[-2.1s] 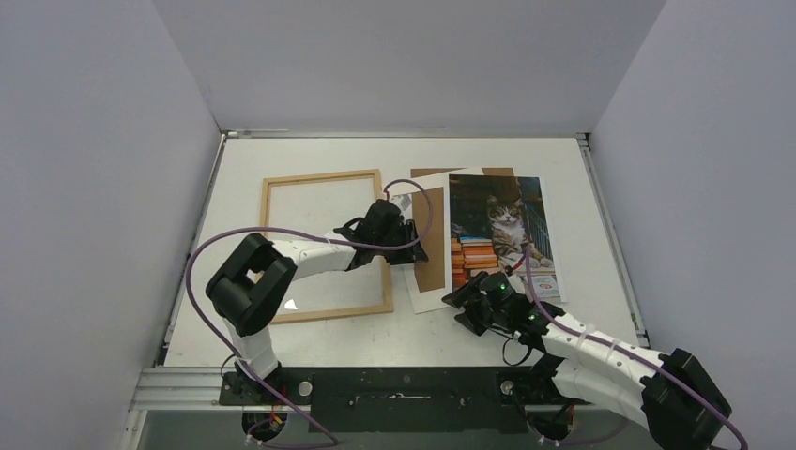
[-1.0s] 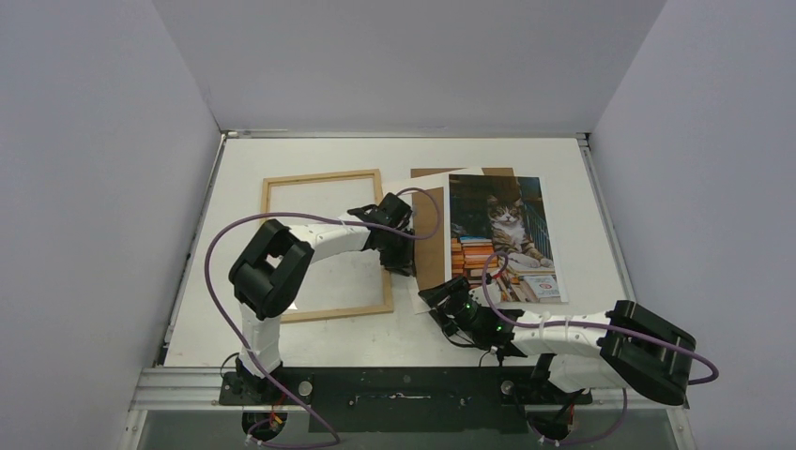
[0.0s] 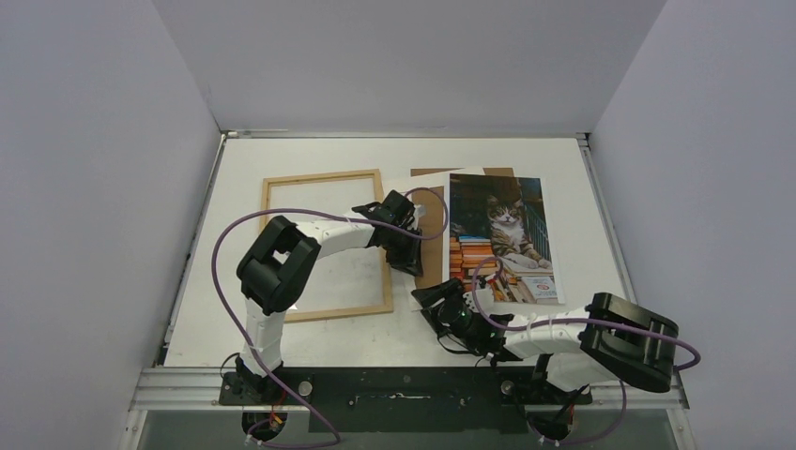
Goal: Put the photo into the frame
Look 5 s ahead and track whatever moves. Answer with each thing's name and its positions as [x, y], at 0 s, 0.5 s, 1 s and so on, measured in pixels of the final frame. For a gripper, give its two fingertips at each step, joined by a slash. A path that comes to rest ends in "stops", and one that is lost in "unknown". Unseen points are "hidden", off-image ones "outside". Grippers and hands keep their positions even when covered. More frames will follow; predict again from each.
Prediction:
robot's left gripper: [416, 274]/[422, 274] [417, 277]/[423, 277] [418, 277]/[423, 278] [418, 278]/[423, 278] [419, 280]/[424, 280] [416, 288]/[421, 288] [412, 282]/[419, 282] [395, 271]/[406, 268] [388, 272]/[404, 262] [397, 274]/[407, 266] [398, 274]/[407, 266]
robot's right gripper: [414, 291]/[423, 308] [430, 282]/[442, 296] [418, 294]/[428, 312] [416, 285]/[426, 301] [418, 275]/[430, 287] [415, 275]/[428, 284] [426, 279]/[449, 274] [428, 276]/[453, 269] [408, 285]/[425, 286] [397, 282]/[408, 283] [390, 284]/[404, 286]

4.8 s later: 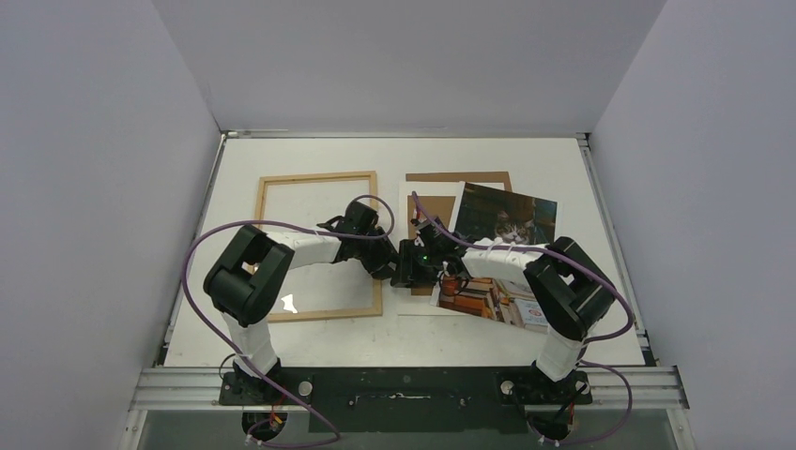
robot's left gripper: [398, 274]/[407, 266] [396, 275]/[407, 267] [391, 283]/[403, 276] [385, 285]/[395, 279] [385, 285]/[392, 281] [386, 285]/[393, 281] [388, 286]/[395, 282] [389, 279]/[403, 272] [391, 272]/[405, 266] [421, 251]/[429, 249] [415, 257]/[421, 256]
robot's right gripper: [391, 284]/[405, 286] [396, 291]/[412, 291] [405, 305]/[427, 298] [412, 315]/[437, 303] [413, 313]/[427, 306] [414, 311]/[426, 305] [416, 307]/[425, 304] [415, 312]/[430, 292] [423, 331]/[426, 304] [421, 328]/[422, 302] [416, 314]/[416, 291]

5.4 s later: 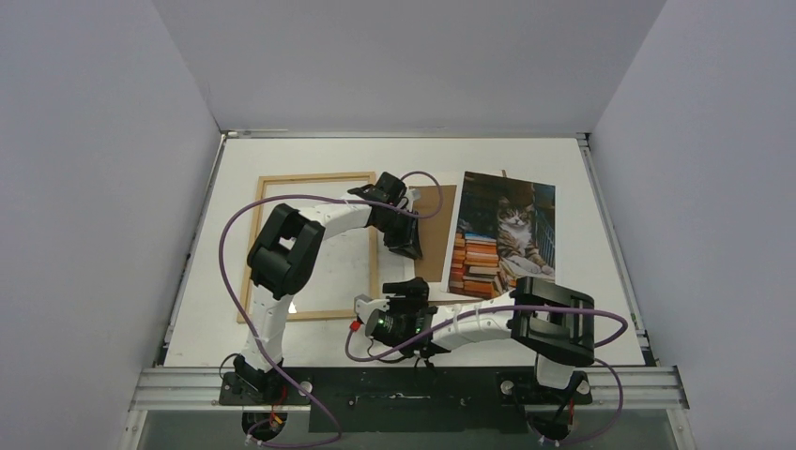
robot's left gripper: [414, 258]/[421, 258] [412, 267]/[418, 266] [412, 269]/[418, 269] [412, 269]/[418, 269] [412, 269]/[418, 269] [412, 270]/[417, 269] [412, 270]/[417, 269] [411, 270]/[417, 269] [411, 270]/[417, 269] [411, 271]/[416, 271] [406, 279]/[412, 278]
robot's right gripper: [417, 298]/[419, 277] [420, 278]/[423, 258] [418, 297]/[419, 271] [414, 300]/[416, 272] [412, 302]/[413, 273] [411, 289]/[412, 265] [411, 281]/[412, 253] [405, 284]/[410, 252] [403, 288]/[413, 255] [404, 289]/[413, 257] [402, 294]/[414, 262]

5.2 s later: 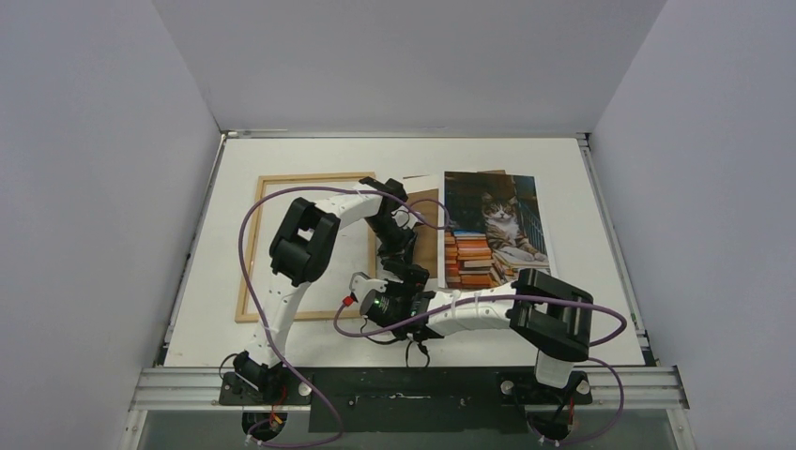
white mat border: [448, 232] [446, 238] [444, 244] [444, 244] [445, 244] [445, 244] [444, 242] [437, 238] [406, 233] [369, 232] [364, 205]
robot's left gripper: [405, 281]/[411, 280] [403, 286]/[409, 285] [402, 287]/[408, 286] [402, 287]/[408, 286] [402, 287]/[408, 286] [402, 287]/[408, 286] [402, 266]/[413, 265] [389, 212]/[409, 210] [320, 154]/[346, 144] [296, 170]/[324, 154] [221, 176]/[257, 155]
robot's right gripper: [405, 297]/[417, 264] [399, 301]/[412, 268] [391, 321]/[405, 287] [395, 314]/[411, 286] [399, 304]/[417, 280] [407, 294]/[418, 280] [414, 293]/[415, 292] [409, 285]/[410, 283] [401, 252]/[404, 250] [393, 232]/[395, 230] [394, 198]/[397, 197]

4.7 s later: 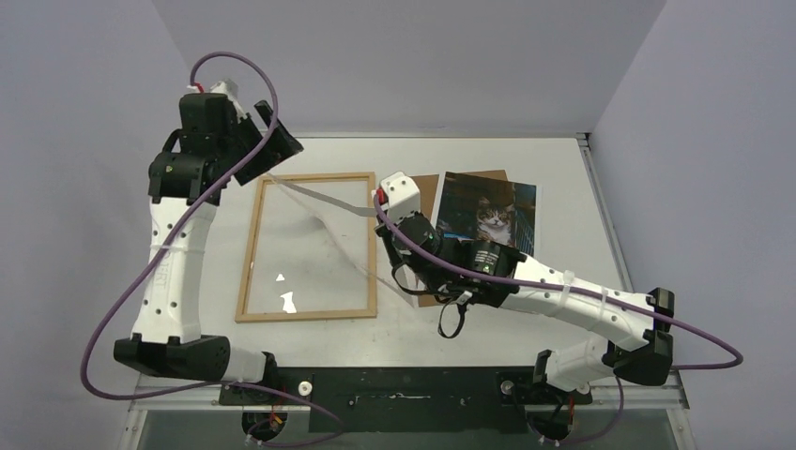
wooden picture frame: [311, 246] [311, 246] [314, 244] [318, 242] [323, 239] [330, 234] [337, 230] stops
white mat border: [354, 231] [370, 187] [373, 190] [375, 194] [368, 202] [356, 213] [343, 225] stops
robot's left gripper: [269, 165]/[300, 146] [206, 206]/[239, 183] [228, 244]/[254, 226] [250, 241]/[260, 234] [272, 239]/[278, 233] [275, 242]/[284, 230] [274, 241]/[283, 231] [274, 241]/[282, 231] [269, 236]/[277, 227] [263, 232]/[272, 222] [260, 232]/[272, 219]
robot's right gripper: [385, 228]/[388, 226] [402, 187]/[405, 188] [416, 174]/[419, 176] [415, 168]/[417, 169] [427, 217]/[429, 218] [402, 217]/[403, 219] [387, 234]/[388, 235] [393, 235]/[394, 237] [390, 236]/[399, 249] [387, 245]/[395, 256] [378, 246]/[400, 270]

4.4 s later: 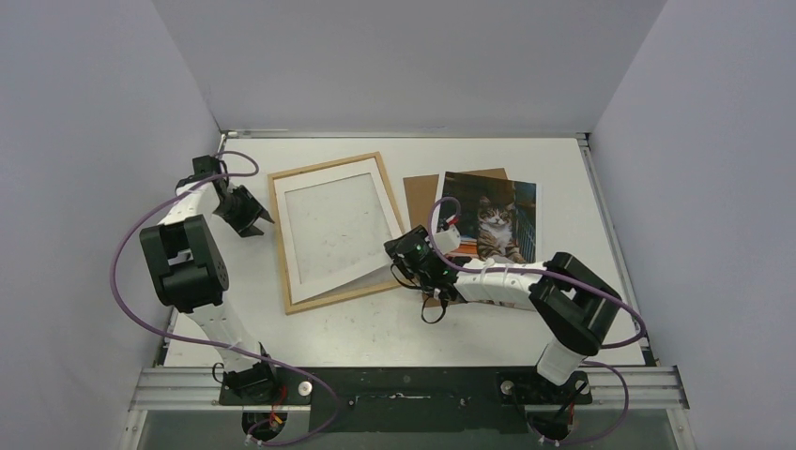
robot's left gripper: [263, 232]/[272, 222] [260, 232]/[272, 220] [258, 227]/[272, 213] [278, 249]/[293, 236] [281, 260]/[293, 250] [281, 270]/[293, 260] [282, 270]/[293, 262] [284, 267]/[293, 260] [288, 282]/[297, 276] [288, 283]/[296, 276] [286, 267]/[295, 260]
robot's right gripper: [387, 244]/[395, 254] [378, 245]/[399, 269] [390, 245]/[417, 265] [379, 254]/[399, 258] [380, 250]/[395, 250] [382, 248]/[398, 247] [376, 252]/[392, 250] [360, 276]/[376, 272] [367, 279]/[383, 276] [387, 263]/[410, 261] [378, 235]/[395, 235]

